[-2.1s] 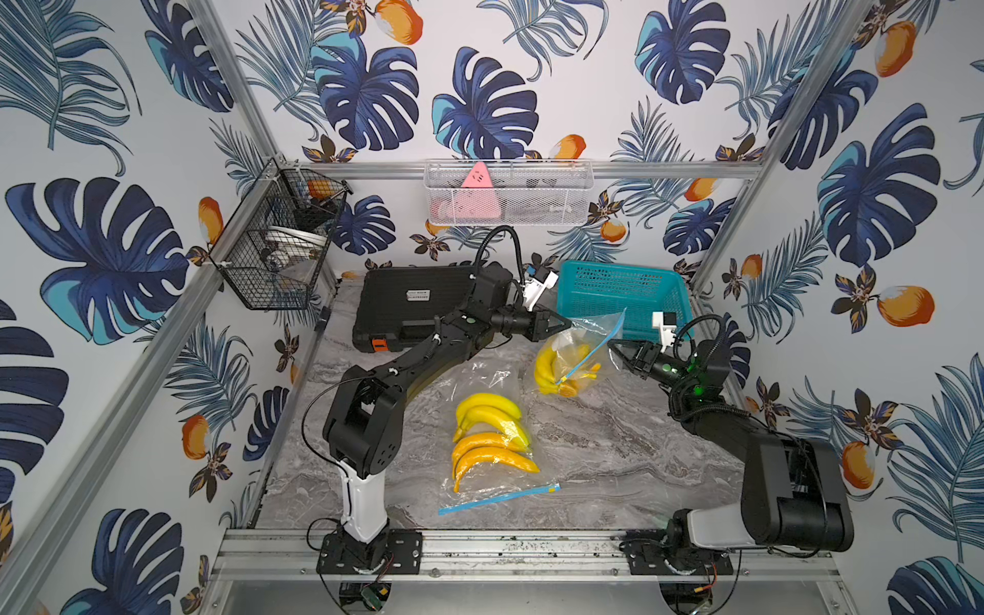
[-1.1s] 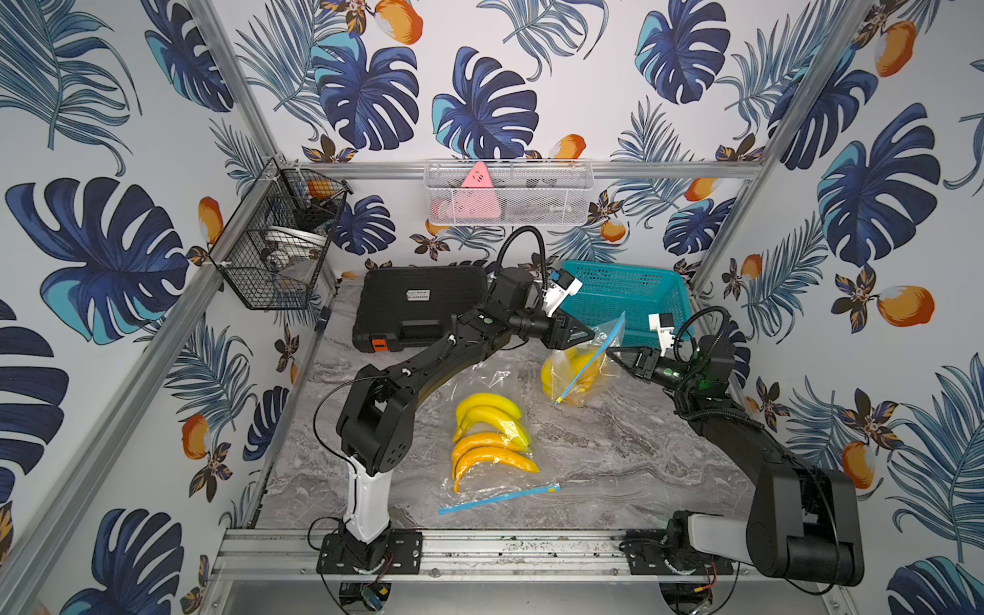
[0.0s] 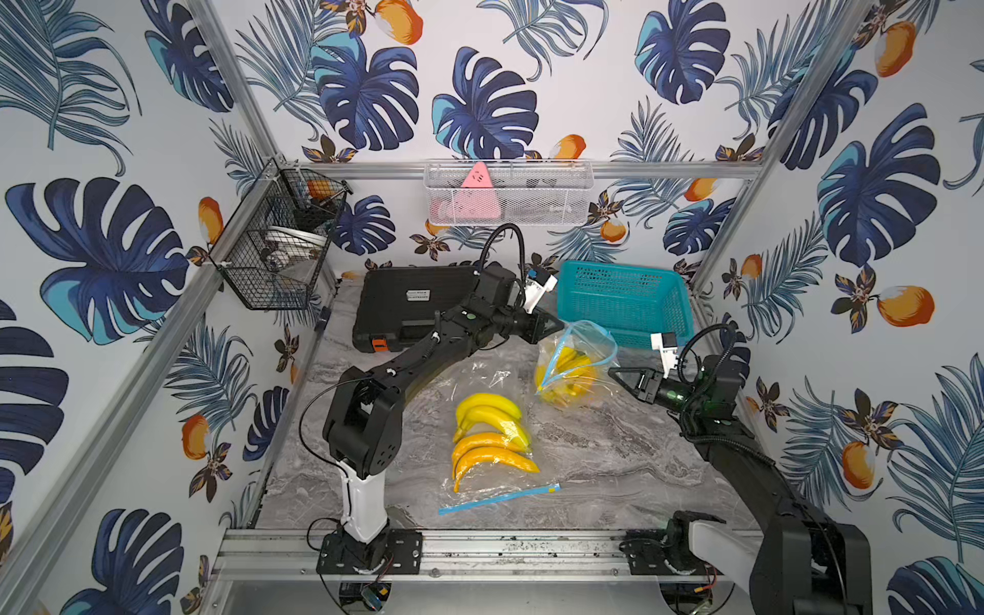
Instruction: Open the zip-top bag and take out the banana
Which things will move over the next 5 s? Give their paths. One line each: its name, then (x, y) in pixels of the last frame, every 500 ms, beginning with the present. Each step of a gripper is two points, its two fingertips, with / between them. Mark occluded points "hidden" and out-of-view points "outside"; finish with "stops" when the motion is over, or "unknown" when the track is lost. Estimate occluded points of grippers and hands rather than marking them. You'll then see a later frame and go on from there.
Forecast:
zip-top bag with white label: (573, 363) (568, 361) (571, 371) (572, 376) (570, 380) (566, 385) (562, 390) stops
pair of yellow bananas: (557, 372) (539, 380) (540, 385) (542, 387) (544, 387) (543, 388) (541, 389) (541, 388) (544, 385) stops
robot's left gripper: (562, 324)/(562, 324) (562, 319)/(562, 319) (581, 339)/(581, 340) (584, 340)/(584, 340) (583, 348)/(584, 348) (586, 349)/(587, 349) (578, 354)/(579, 355) (562, 346)/(575, 354) (521, 366)/(546, 375) (514, 372)/(542, 383) (513, 378)/(535, 385)
robot's right gripper: (610, 371)/(610, 371) (615, 368)/(619, 370) (610, 348)/(615, 348) (598, 380)/(607, 380) (590, 380)/(603, 378) (576, 388)/(589, 385) (567, 424)/(582, 421) (569, 412)/(586, 408) (572, 406)/(590, 400) (582, 410)/(596, 407) (572, 416)/(586, 414)

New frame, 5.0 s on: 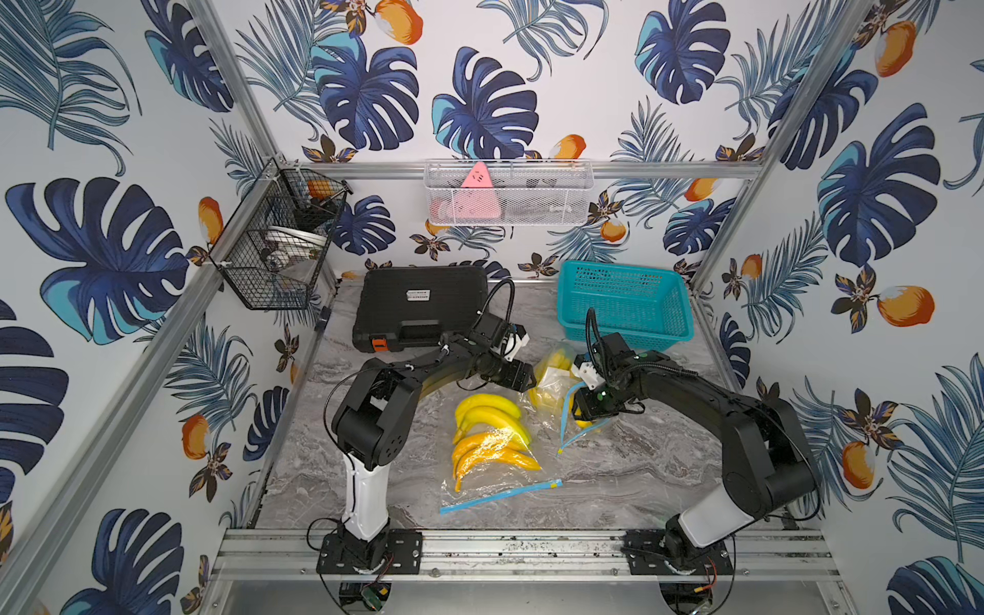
zip-top bag with white label: (563, 394) (565, 395) (569, 389) (567, 383) (563, 374) (563, 364) (563, 372) (564, 380) (566, 380) (560, 378) (557, 378)
yellow banana: (575, 394) (574, 399) (576, 399) (575, 398) (581, 385) (589, 374) (613, 332) (643, 297) (617, 312) stops
pair of yellow bananas: (547, 378) (552, 376) (557, 371) (553, 368) (545, 361) (538, 355) stops
robot's left gripper: (513, 377)/(535, 384) (524, 371)/(548, 381) (543, 375)/(548, 376) (542, 369)/(542, 369) (511, 350)/(511, 350) stops
robot's right gripper: (572, 417)/(585, 415) (566, 415)/(574, 416) (560, 402)/(569, 404) (564, 394)/(572, 397) (569, 395)/(576, 398) (581, 372)/(584, 378) (604, 338)/(604, 344) (630, 299)/(635, 305) (636, 296)/(655, 315) (595, 392)/(607, 394) (574, 405)/(589, 406)

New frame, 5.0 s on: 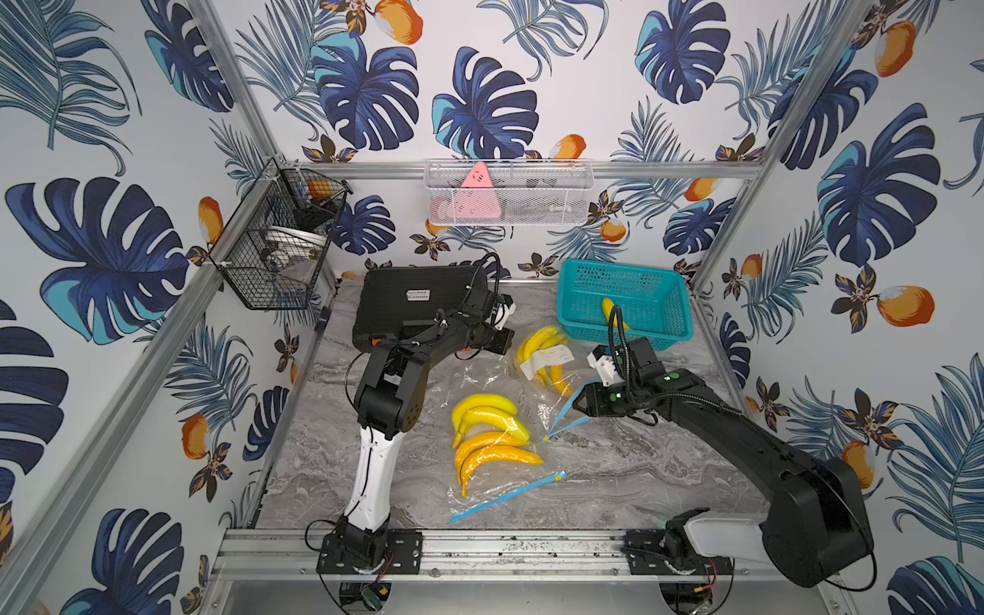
zip-top bag with white label: (557, 378) (557, 374) (557, 368) (553, 366) (547, 368) (550, 368) (550, 367) (550, 354) (550, 354) (553, 360) (555, 360)
orange-yellow banana: (555, 374) (555, 372) (555, 369) (555, 367) (552, 369) (557, 370) (562, 371) (589, 353) (614, 318) (633, 305) (648, 311)
robot's right gripper: (574, 405)/(589, 406) (564, 394)/(588, 390) (565, 392)/(588, 383) (562, 386)/(573, 380) (557, 406)/(569, 399) (555, 393)/(560, 391) (547, 383)/(552, 384) (568, 384)/(570, 386) (611, 333)/(608, 336) (633, 302)/(631, 305) (649, 314)/(647, 317)

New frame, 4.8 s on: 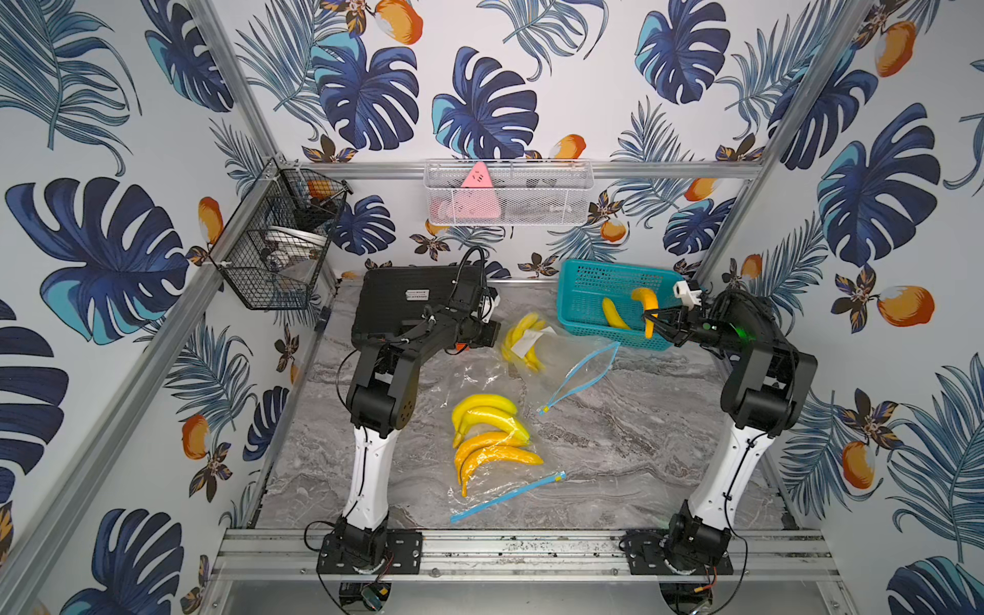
orange-yellow banana: (647, 307) (648, 316) (649, 324) (629, 320) hidden hidden hidden hidden hidden hidden hidden
pair of yellow bananas: (523, 340) (524, 341) (526, 341) (527, 341) (529, 341) (533, 341) (536, 341) (538, 343) stops
robot's left gripper: (495, 336)/(495, 336) (497, 335)/(498, 335) (498, 336)/(499, 336) (500, 336)/(500, 336) (501, 336)/(501, 336) (500, 335)/(501, 335) (507, 336)/(508, 336) (513, 339)/(514, 339) stops
robot's right gripper: (644, 314)/(642, 317) (650, 317)/(648, 321) (655, 309)/(645, 329) (668, 302)/(656, 323) (671, 302)/(659, 321) (697, 323)/(691, 326) (710, 342)/(697, 361) (672, 350)/(662, 364) (679, 372)/(672, 381) (655, 347)/(647, 355) (659, 325)/(651, 330)

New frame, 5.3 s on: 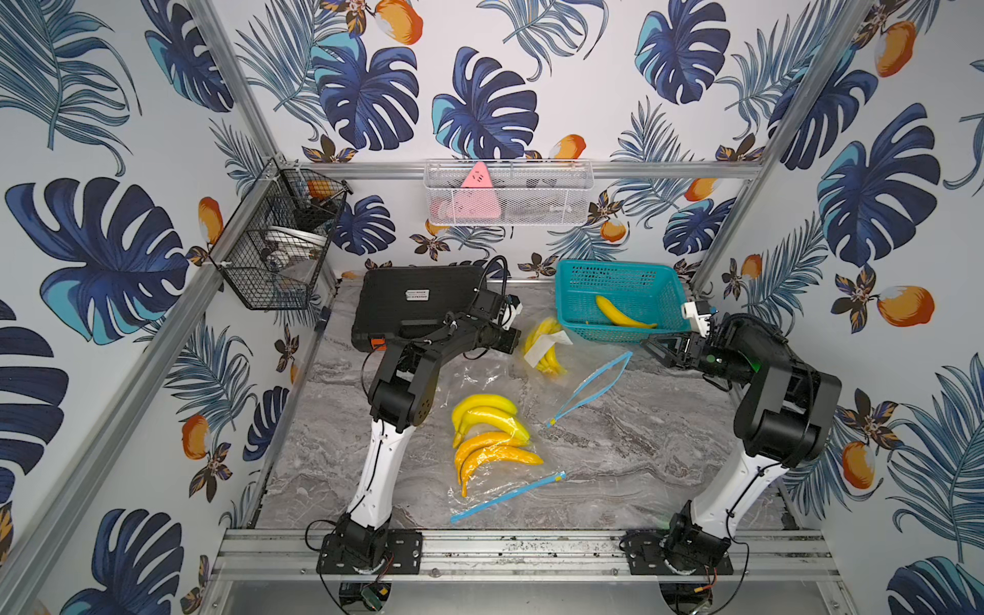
zip-top bag with white label: (570, 367) (572, 369) (576, 370) (579, 371) (586, 374) (591, 374) (591, 375) (590, 375) (586, 374) (577, 371) (565, 367)
robot's right gripper: (650, 338)/(642, 343) (643, 337)/(637, 330) (640, 336)/(633, 334) (645, 340)/(638, 340) (626, 370)/(628, 353) (637, 336)/(657, 354) (628, 368)/(644, 386) (630, 383)/(637, 390) (625, 391)/(629, 395) (595, 382)/(604, 386) (562, 378)/(579, 376)

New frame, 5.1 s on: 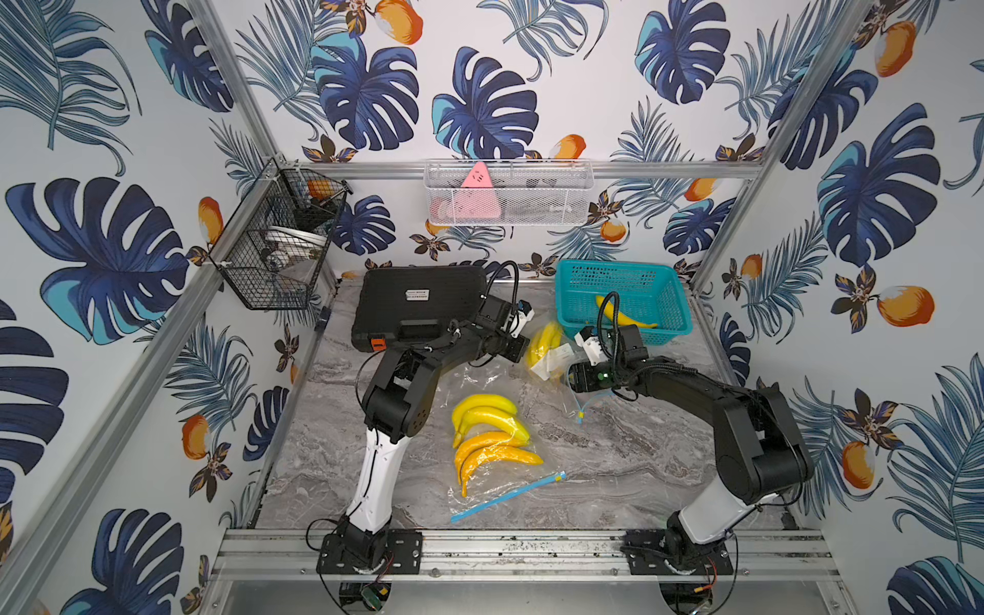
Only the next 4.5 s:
zip-top bag with white label: (563, 366) (564, 369) (560, 365) (555, 362) (555, 359) (552, 356) (548, 354) (547, 361) (545, 379) (544, 385)
pair of yellow bananas: (543, 349) (544, 348) (540, 347) (537, 345) (535, 342) (534, 340) (534, 338) (534, 350) (535, 379) (535, 386)
robot's right gripper: (561, 379)/(578, 376) (578, 380)/(593, 378) (560, 373)/(574, 370) (552, 372)/(566, 367) (564, 360)/(577, 357) (551, 366)/(564, 361) (550, 369)/(560, 365) (549, 386)/(550, 385) (546, 405)/(556, 401) (549, 403)/(560, 400)

